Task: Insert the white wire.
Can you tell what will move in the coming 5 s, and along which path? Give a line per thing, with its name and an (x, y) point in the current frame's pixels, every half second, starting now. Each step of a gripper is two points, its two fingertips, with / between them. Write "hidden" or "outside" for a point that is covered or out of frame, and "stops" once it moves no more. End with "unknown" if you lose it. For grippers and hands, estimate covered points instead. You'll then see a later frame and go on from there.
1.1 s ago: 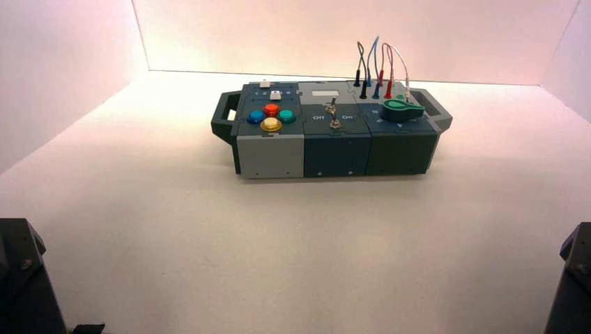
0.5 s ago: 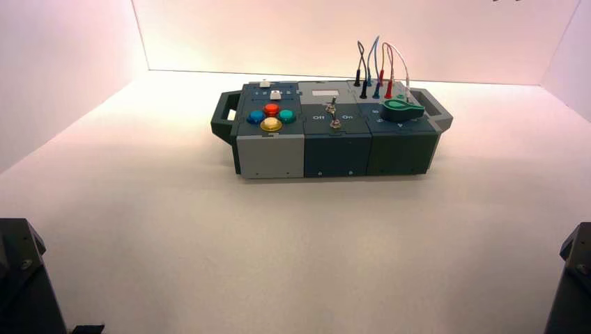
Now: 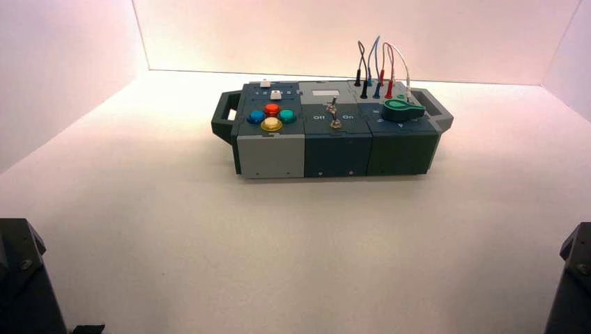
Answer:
robot's left gripper: outside outside outside outside outside outside (252, 1)/(252, 1) (253, 6)/(253, 6) stops
robot's right gripper: outside outside (461, 5)/(507, 4) (442, 30)/(482, 26) (426, 52)/(462, 47) (408, 68)/(441, 62) (401, 78)/(433, 71) (400, 85)/(427, 80) (411, 86)/(415, 85) (411, 71)/(412, 71) (407, 66)/(408, 66)

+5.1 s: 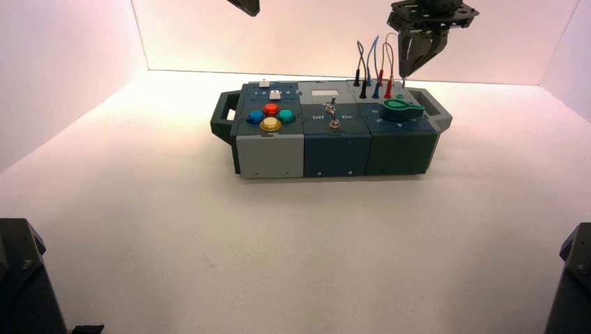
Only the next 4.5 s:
robot's left gripper: (254, 10)/(254, 10) (254, 10)/(254, 10) (254, 13)/(254, 13) (254, 13)/(254, 13) (254, 13)/(254, 13) (254, 13)/(254, 13) (254, 12)/(254, 12) (254, 13)/(254, 13) (253, 12)/(253, 12) (241, 16)/(241, 16)
robot's right gripper: (406, 68)/(407, 68) (406, 69)/(407, 69) (405, 73)/(406, 73) (404, 77)/(405, 77) (403, 80)/(404, 80) (403, 86)/(404, 86) (403, 87)/(404, 87) (391, 86)/(412, 80) (391, 63)/(415, 58) (403, 55)/(431, 51)

